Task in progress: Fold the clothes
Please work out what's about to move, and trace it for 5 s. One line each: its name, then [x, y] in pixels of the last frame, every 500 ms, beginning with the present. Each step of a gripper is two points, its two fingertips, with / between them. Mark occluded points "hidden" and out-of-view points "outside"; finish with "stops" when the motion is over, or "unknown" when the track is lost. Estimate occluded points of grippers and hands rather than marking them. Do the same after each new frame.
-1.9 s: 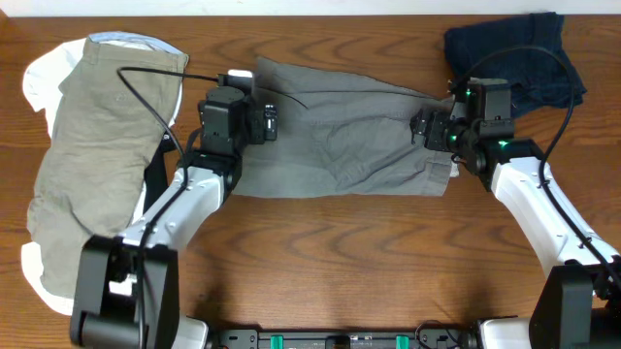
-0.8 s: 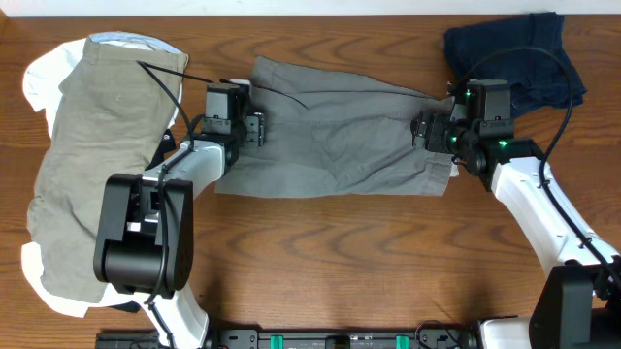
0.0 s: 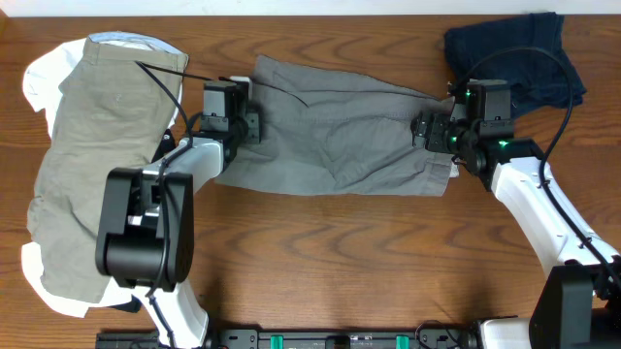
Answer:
grey shorts: [329, 134] [325, 128] [326, 119] [328, 121] [328, 121] [328, 121] [328, 121] [339, 134] [350, 139] [342, 131] [305, 116]
robot's left gripper: [243, 114]/[249, 114] [240, 94]/[246, 95] [242, 68]/[245, 69] [229, 87]/[269, 91] [221, 90]/[264, 96] [227, 108]/[267, 119] [231, 109]/[260, 117] [232, 114]/[252, 118] [259, 117]/[276, 121] [276, 123]/[277, 124] [276, 135]/[277, 135]
robot's right gripper: [412, 123]/[450, 128] [412, 123]/[450, 128] [412, 123]/[450, 128] [414, 123]/[451, 128] [413, 138]/[454, 145] [410, 147]/[449, 158] [418, 152]/[429, 156] [443, 157]/[443, 158] [457, 162]/[458, 162] [406, 115]/[406, 115] [335, 100]/[335, 100]

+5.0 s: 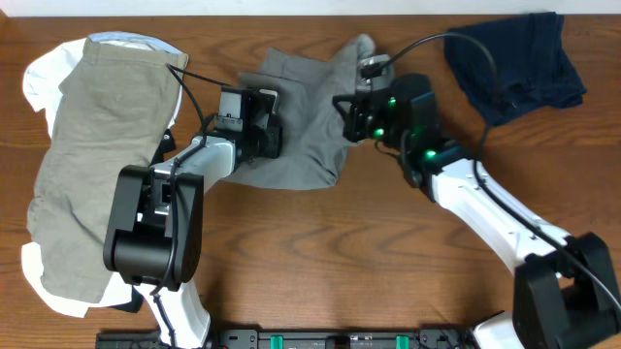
grey shorts: [305, 116] [318, 128] [355, 157] [350, 157] [316, 155] [300, 156] [297, 156] [294, 156] [291, 157] stops
robot's left gripper: [276, 135]/[277, 135] [262, 129]/[263, 129] [267, 130]/[268, 130] [281, 137]/[282, 137] [281, 139]/[282, 139] [271, 139]/[272, 139] [215, 123]/[216, 123] [192, 124]/[193, 124] [179, 122]/[180, 122] [166, 116]/[167, 115] [166, 116]/[168, 115]
robot's right gripper: [335, 100]/[335, 100] [390, 131]/[390, 131] [457, 162]/[457, 162] [416, 131]/[417, 131] [332, 137]/[332, 137] [306, 140]/[307, 140] [295, 132]/[302, 128] [252, 162]/[278, 141] [280, 144]/[283, 142] [255, 188]/[255, 188] [246, 213]/[246, 213]

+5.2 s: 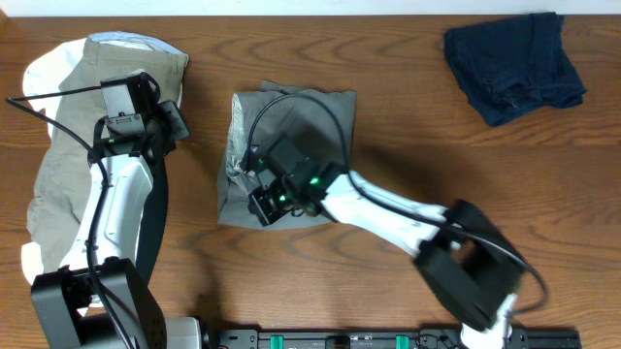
grey shorts: [287, 156] [288, 158] [289, 160] [295, 165] [295, 165] [295, 165] [321, 162] [355, 146] [366, 137] stops
robot's left gripper: [166, 116]/[168, 115] [164, 117]/[169, 115] [164, 117]/[170, 115] [164, 117]/[170, 115] [153, 119]/[159, 116] [118, 135]/[146, 118] [117, 138]/[145, 120] [118, 142]/[147, 123] stops
robot's right gripper: [250, 208]/[251, 208] [285, 164]/[301, 159] [289, 194]/[305, 191] [351, 155]/[369, 153] [326, 122]/[349, 113] [244, 161]/[270, 146] [277, 196]/[301, 183] [324, 151]/[351, 134] [287, 125]/[323, 112] [288, 133]/[330, 124] [300, 138]/[340, 128]

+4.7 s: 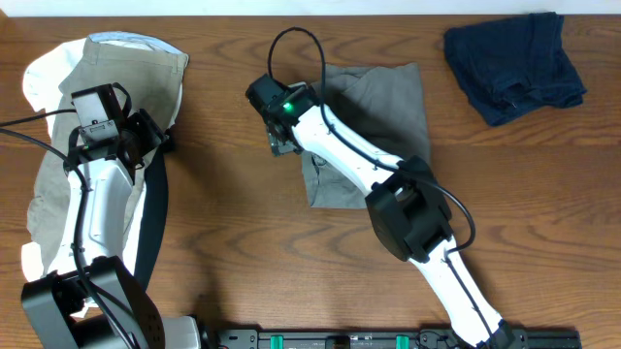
grey shorts: [366, 137] [366, 137] [371, 135] [388, 134] [398, 134] [427, 107] [495, 8] [503, 8] [494, 6] [489, 24] [497, 40]
robot's right gripper: [289, 139]/[330, 130] [301, 138]/[341, 128] [310, 141]/[338, 133] [342, 140]/[342, 140] [368, 115]/[368, 115] [429, 72]/[429, 72] outside outside outside outside outside

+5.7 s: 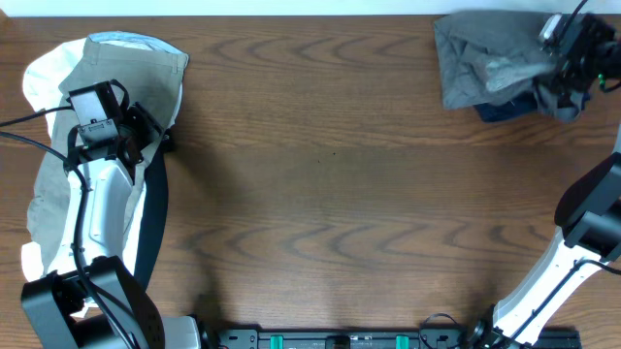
robot's right gripper: [534, 78]/[562, 35] [508, 86]/[528, 53] [486, 31]/[525, 16] [466, 55]/[503, 55] [474, 48]/[513, 49] outside [443, 51]/[496, 40] [463, 85]/[526, 72] [461, 115]/[527, 90] [441, 183]/[495, 171] [434, 202]/[485, 192]

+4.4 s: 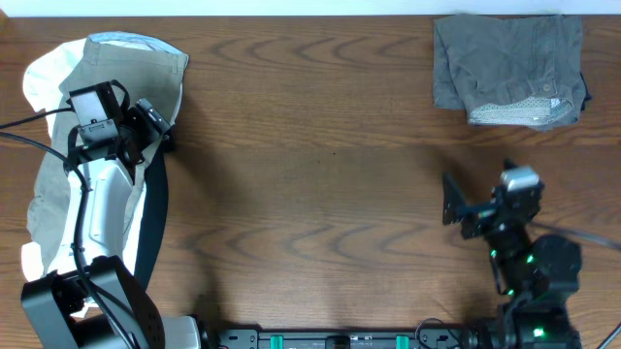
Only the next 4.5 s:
robot's left gripper: [113, 143]/[151, 115] [113, 143]/[151, 115] [113, 143]/[151, 115] [113, 143]/[151, 115] [113, 143]/[151, 115] [103, 146]/[144, 116] [129, 174]/[175, 153] [168, 188]/[219, 189] [168, 192]/[220, 193] [164, 197]/[216, 195]
robot's right gripper: [444, 174]/[500, 161] [433, 203]/[482, 192] [449, 196]/[503, 191] stops

